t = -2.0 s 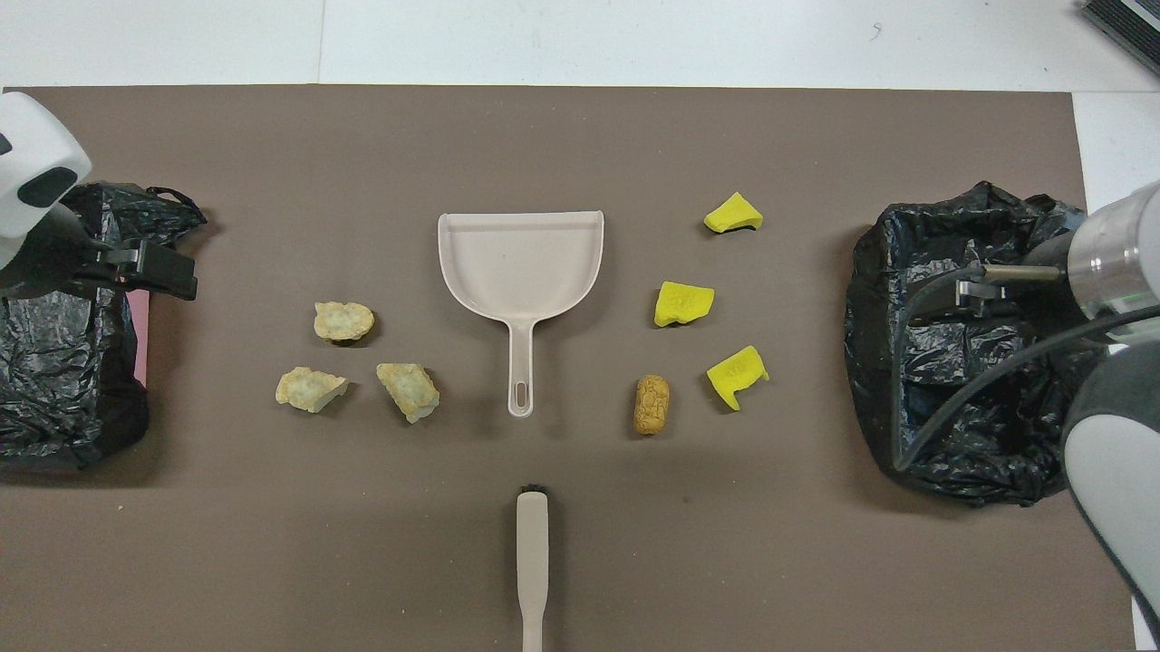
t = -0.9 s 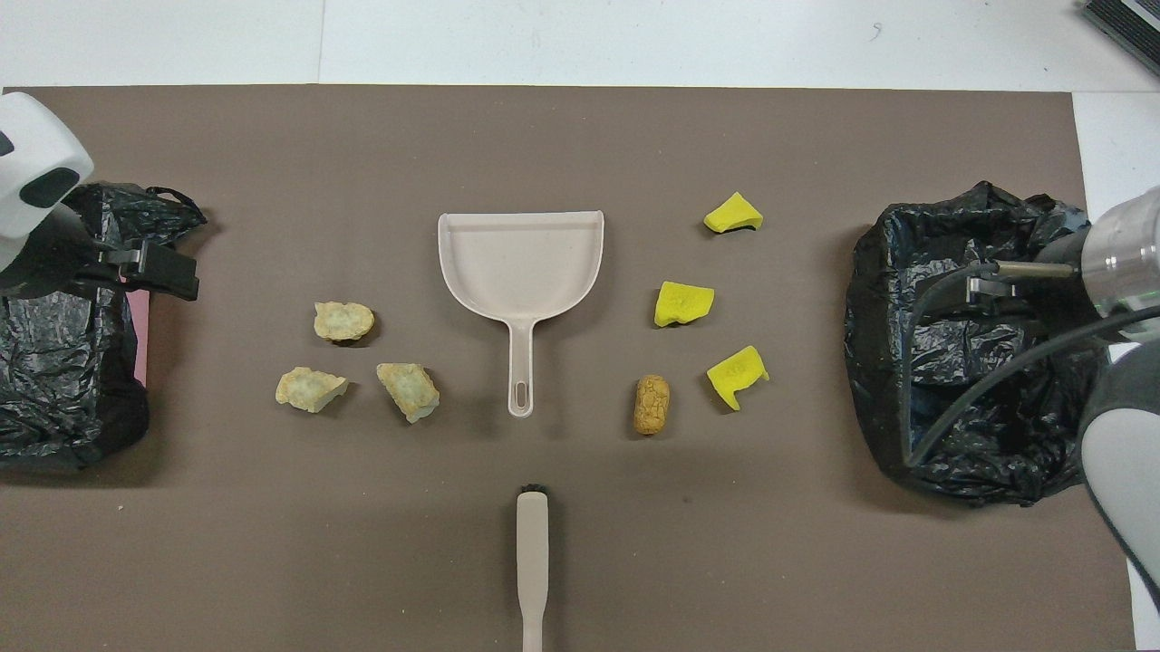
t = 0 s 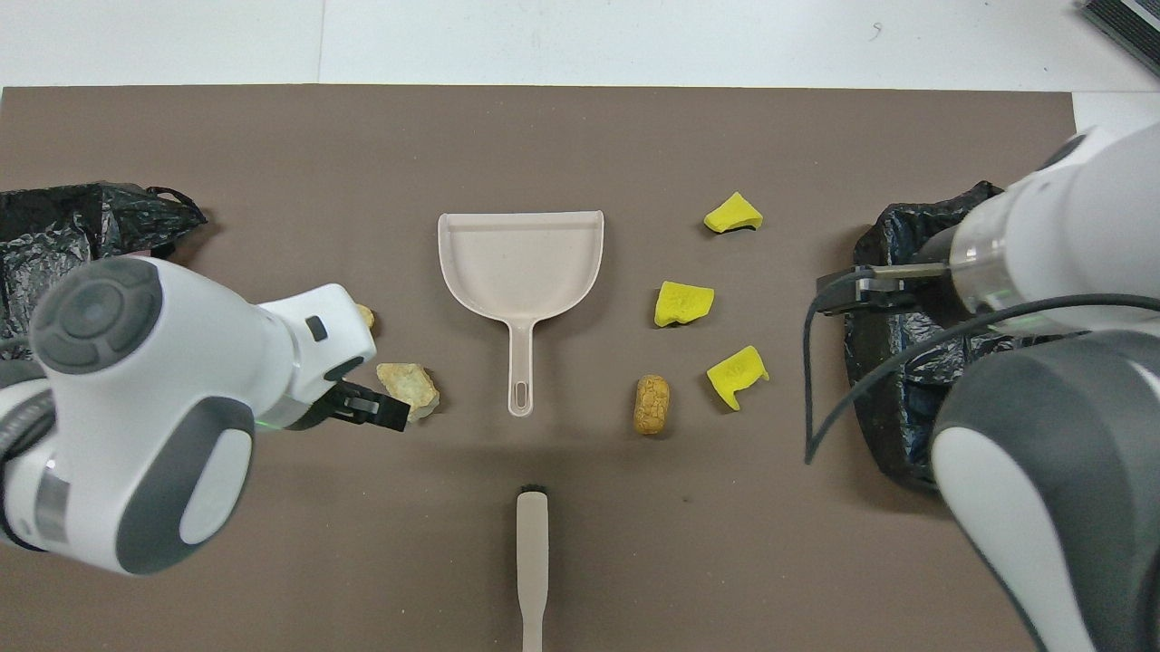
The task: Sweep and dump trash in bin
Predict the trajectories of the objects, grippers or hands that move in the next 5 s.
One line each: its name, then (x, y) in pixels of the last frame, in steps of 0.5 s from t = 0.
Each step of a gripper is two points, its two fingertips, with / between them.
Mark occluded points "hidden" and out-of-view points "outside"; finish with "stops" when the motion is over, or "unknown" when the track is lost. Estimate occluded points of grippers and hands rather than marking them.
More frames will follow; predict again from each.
beige dustpan: (520, 283) (520, 283) (520, 283) (520, 283) (520, 283) (519, 281) (528, 266) (535, 270) (540, 294) (531, 328) (520, 344)
beige hand brush: (531, 594) (531, 594) (531, 594) (531, 594) (541, 594) (491, 581) (441, 541) (381, 484) (278, 414) (274, 407) (364, 392)
pale beige chunk: (343, 321) (343, 321) (343, 321) (343, 321) (343, 321) (343, 321) (343, 321) (343, 321) (343, 321) (352, 318) (394, 308)
pale beige chunk: hidden (310, 388) (310, 388) (310, 388) (310, 388) (310, 388) (310, 388) (310, 388) (310, 388) (339, 385) (402, 384)
pale beige chunk: (408, 389) (408, 389) (408, 389) (408, 389) (408, 389) (408, 389) (408, 389) (398, 378) (386, 362) (401, 356) (441, 353)
robot's left gripper: (393, 417)/(319, 398) (501, 532)/(432, 509) (566, 640)/(499, 616) (555, 644)/(514, 632) (529, 620)/(510, 616) (481, 584)/(462, 582) (412, 533)/(392, 532) (329, 456)/(308, 458) (244, 445)/(224, 449) (296, 441)/(277, 446) (397, 410)/(379, 414)
robot's right gripper: (920, 304)/(824, 303) (755, 324)/(667, 325) (622, 349)/(545, 353) (560, 357)/(491, 363) (552, 363)/(502, 368) (539, 369)/(517, 371) (577, 342)/(554, 347) (639, 326)/(625, 345) (645, 326)/(640, 348) (628, 332)/(627, 354) (625, 334)/(624, 357)

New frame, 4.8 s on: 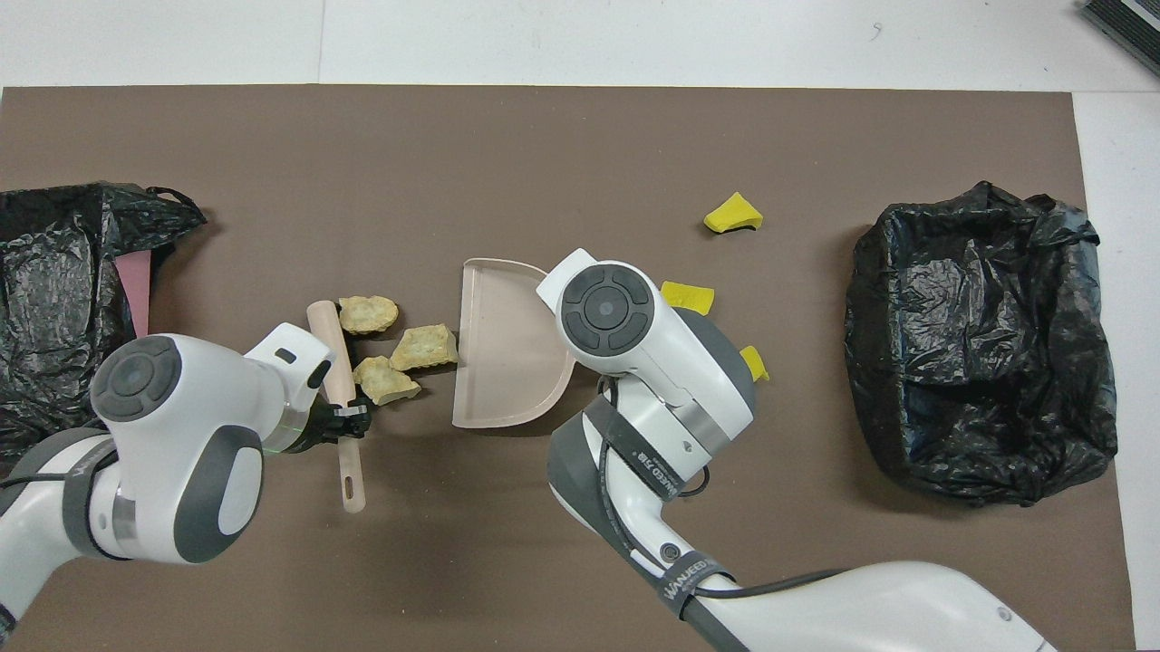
beige dustpan: (520, 344) (520, 344) (520, 344) (520, 344) (597, 296) (665, 264) (868, 248) (1032, 252) (1078, 257) (1090, 252) (1094, 230)
beige hand brush: (337, 400) (408, 379) (472, 345) (439, 324) (413, 416) (428, 467) (466, 505) (483, 524) stops
pale beige chunk: (366, 313) (439, 299) (517, 294) (519, 299) (591, 248) (658, 214) (864, 196) (1030, 203) (1060, 216) (999, 245) (982, 258)
pale beige chunk: (382, 380) (434, 391) (475, 398) (475, 397) (546, 356) (610, 328) (797, 309) (948, 307) (979, 309) (942, 320) (928, 326)
pale beige chunk: (424, 348) (469, 362) (518, 362) (512, 361) (590, 317) (659, 288) (852, 274) (1008, 280) (1041, 282) (990, 297) (970, 306)
robot's left gripper: (358, 425)/(340, 430) (471, 412)/(453, 415) (478, 366)/(460, 369) (406, 385)/(388, 390) (394, 459)/(375, 464) (469, 515)/(450, 518) (498, 540)/(472, 545) (478, 427)/(410, 449) (397, 330)/(327, 342) (259, 307)/(180, 306) (170, 303)/(73, 298)
robot's right gripper: (625, 334)/(624, 357) (625, 335)/(624, 357) (625, 335)/(624, 357) (639, 314)/(640, 337) (713, 271)/(715, 295) (849, 237)/(848, 263) (1063, 253)/(1058, 280) outside outside outside outside

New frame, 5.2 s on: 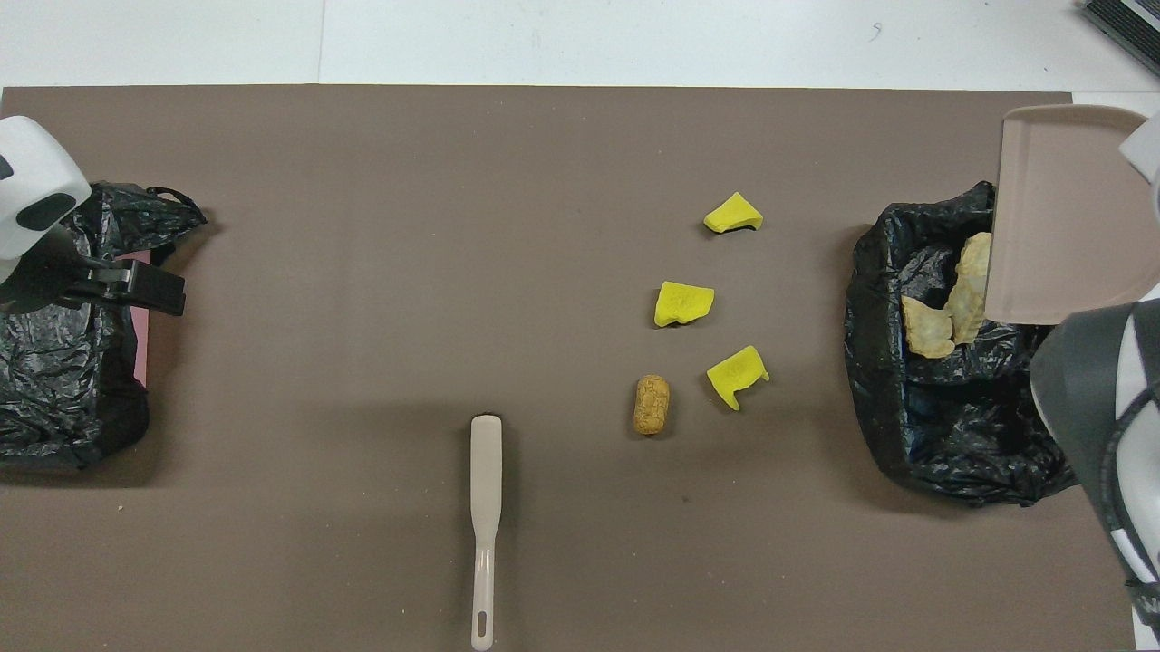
beige dustpan: (1093, 219) (976, 183) (760, 183) (555, 212) (499, 240) stops
robot's left gripper: (164, 312)/(67, 308) (159, 317)/(62, 315) (159, 322)/(62, 320) (162, 327)/(65, 325) (165, 327)/(68, 325) (184, 320)/(89, 316) (260, 288)/(176, 280) (389, 271)/(313, 261) (486, 287)/(416, 283) (514, 325)/(451, 326) (489, 313)/(467, 314)
robot's right gripper: outside (933, 238)/(910, 261) (691, 282)/(666, 288) (528, 309)/(505, 308) (494, 332)/(472, 330) (503, 331)/(455, 328) (524, 387)/(448, 386) (502, 542)/(425, 544) (523, 591)/(452, 592) (505, 603)/(460, 603) (498, 614)/(477, 612)

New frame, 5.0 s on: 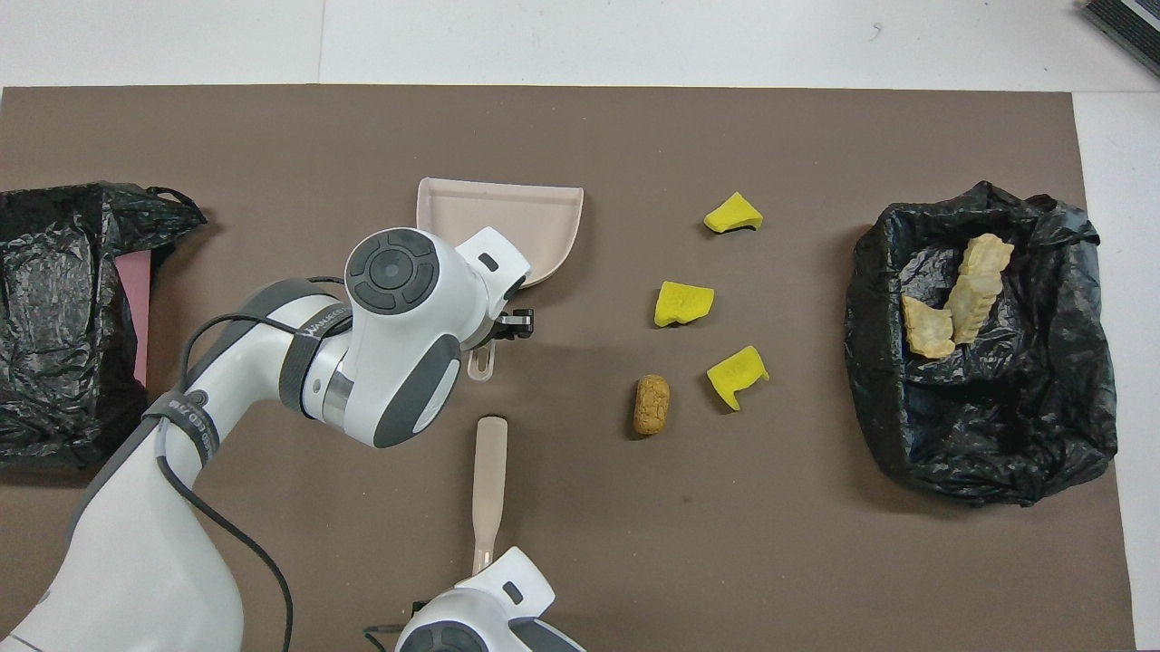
beige dustpan: (497, 250) (463, 210) (440, 196) (474, 275) (524, 391) (525, 405) (526, 412) (531, 395) (541, 367) (544, 364) (551, 374)
beige hand brush: (486, 527) (560, 521) (661, 502) (724, 468) (746, 426) (688, 436) (638, 439) (614, 388) (769, 240) (798, 230) (712, 297)
yellow sponge wedge: (732, 214) (732, 214) (732, 214) (732, 214) (732, 214) (732, 214) (732, 214) (732, 214) (732, 214) (732, 214) (658, 262)
L-shaped yellow sponge piece: (736, 375) (736, 375) (736, 375) (736, 375) (713, 379) (649, 392) (596, 401) (550, 397) (564, 367) (565, 364) (571, 376)
brown nugget: (651, 404) (651, 404) (651, 404) (651, 404) (643, 411) (622, 433) (607, 447) hidden (584, 420) (591, 417) (596, 427)
robot's left gripper: (490, 317)/(468, 317) (445, 269)/(422, 267) (402, 314)/(381, 303) (404, 391)/(390, 373) (433, 445)/(426, 423) (432, 449)/(426, 426) (439, 437)/(433, 415) (438, 421)/(431, 399) (449, 409)/(440, 388) (448, 418)/(439, 397) (463, 425)/(453, 404)
robot's right gripper: (493, 612)/(473, 611) (584, 605)/(563, 601) (718, 566)/(698, 558) (788, 523)/(768, 516) (746, 491)/(727, 486) (684, 520)/(665, 520) (622, 524)/(602, 528) (687, 400)/(667, 404) (813, 302)/(794, 309) (814, 308)/(796, 314) (747, 364)/(730, 370)

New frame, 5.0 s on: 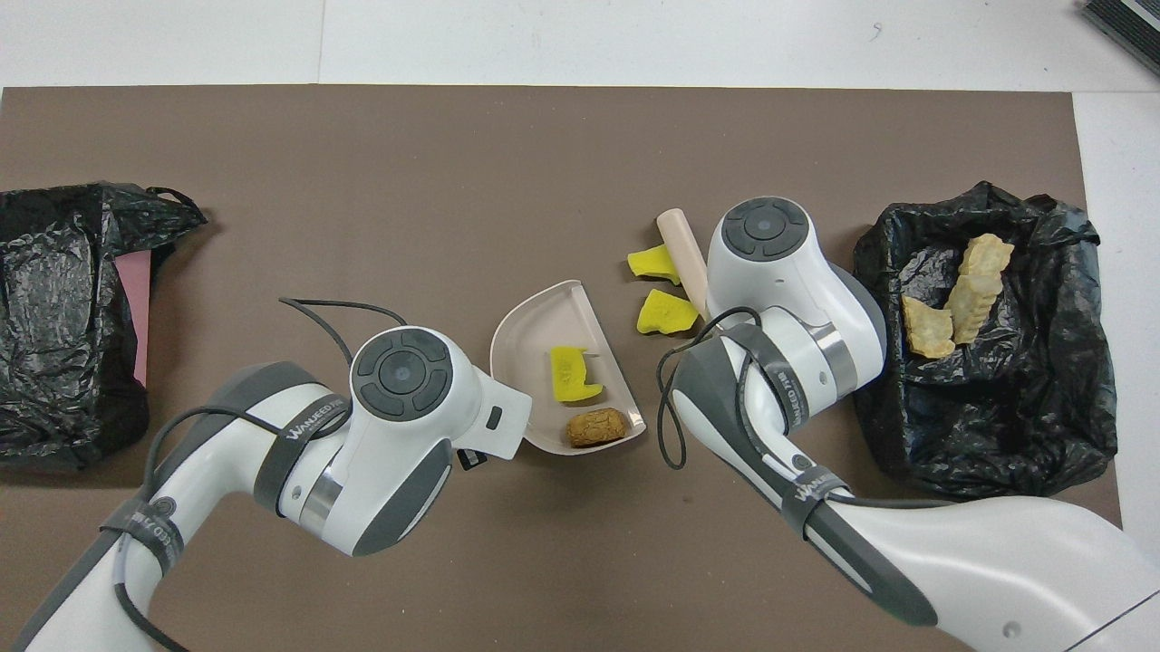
beige dustpan: (551, 375) (551, 366) (537, 342) (502, 324) (461, 309) (334, 270) (203, 276) (69, 298) (5, 310) (3, 315) hidden
beige hand brush: (707, 301) (607, 363) (603, 373) (610, 400) (594, 432) (551, 516) (537, 536) stops
yellow sponge wedge: (654, 264) (526, 343) (506, 328) (471, 305) (433, 290) (304, 248) (174, 249) (53, 260) hidden hidden (5, 259)
yellow sponge block: (665, 313) (559, 340) (539, 329) (507, 310) (468, 296) (341, 258) (213, 262) (79, 281) (13, 288) (6, 288) (16, 284)
L-shaped yellow sponge piece: (571, 377) (557, 393) (538, 376) (495, 357) (452, 344) (319, 309) (188, 314) (59, 331) (2, 337) hidden hidden
brown nugget: (596, 427) (591, 415) (580, 393) (542, 378) (501, 367) (367, 338) (234, 346) (96, 364) (31, 371) stops
robot's left gripper: (463, 424)/(454, 404) (469, 415)/(460, 395) (447, 385)/(439, 365) (394, 359)/(387, 338) (313, 318)/(307, 295) (204, 294)/(200, 270) (57, 309)/(57, 284) outside outside outside outside
robot's right gripper: (745, 367)/(728, 374) (663, 428)/(646, 436) (660, 425)/(642, 431) (626, 500)/(605, 501) (559, 591)/(539, 592) (550, 619)/(530, 619) (551, 621)/(531, 622) (558, 610)/(516, 612) (626, 518)/(550, 508) (735, 428)/(652, 406) (845, 366)/(757, 343)

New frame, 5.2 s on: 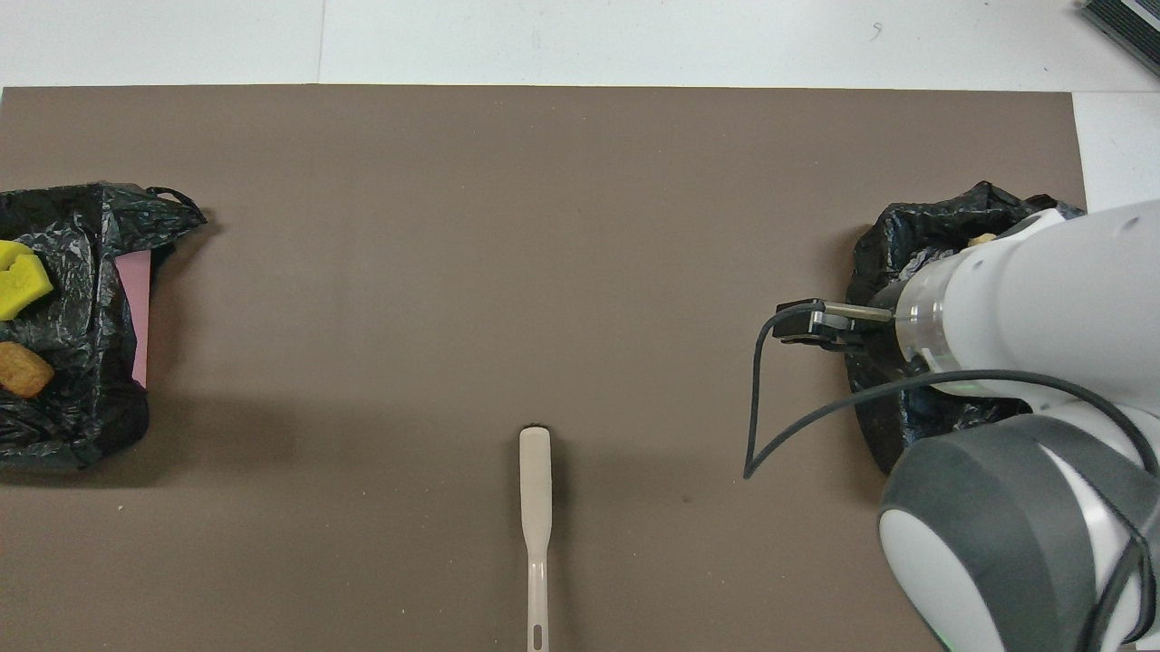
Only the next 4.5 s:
beige dustpan: hidden (33, 286) (146, 277) (261, 267) (348, 255) (439, 264) (537, 274) (549, 275) stops
robot's left gripper: outside outside (64, 342)/(42, 318) (220, 363)/(192, 352) (366, 344)/(339, 339) (495, 334)/(471, 332) (551, 352)/(526, 351) (497, 286)/(427, 295) (345, 255)/(269, 256) (231, 268)/(145, 265)
robot's right gripper: (880, 351)/(789, 333) (922, 342)/(824, 328) (968, 331)/(865, 313) (1020, 322)/(917, 301) (1042, 320)/(938, 302) (1053, 319)/(950, 300) (1082, 319)/(979, 295) stops

